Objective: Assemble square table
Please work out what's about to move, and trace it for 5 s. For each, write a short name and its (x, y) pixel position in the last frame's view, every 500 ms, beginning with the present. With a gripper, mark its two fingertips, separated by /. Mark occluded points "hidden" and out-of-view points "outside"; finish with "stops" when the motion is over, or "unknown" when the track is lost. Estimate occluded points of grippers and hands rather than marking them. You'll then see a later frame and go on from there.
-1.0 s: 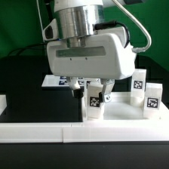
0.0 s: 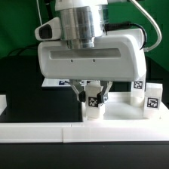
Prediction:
white table leg with tags: (94, 102) (98, 102) (96, 102) (96, 102) (96, 102) (95, 102) stops
gripper: (86, 101)/(100, 102) (89, 97)/(93, 102) (86, 97)/(88, 105) (85, 97)/(115, 100) (78, 99)/(110, 93) (87, 98)/(102, 97) (88, 96)/(98, 100) (90, 96)/(97, 101) (97, 95)/(96, 101) (101, 96)/(93, 101) (104, 93)/(95, 104)

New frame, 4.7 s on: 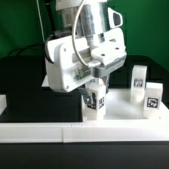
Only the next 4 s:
gripper: (101, 96)/(93, 101) (102, 93)/(103, 104) (92, 93)/(105, 103) (81, 95)/(104, 102) (88, 96)/(96, 101) (90, 96)/(89, 102) (94, 94)/(89, 101) (101, 84)/(93, 97) (108, 56)/(100, 65)

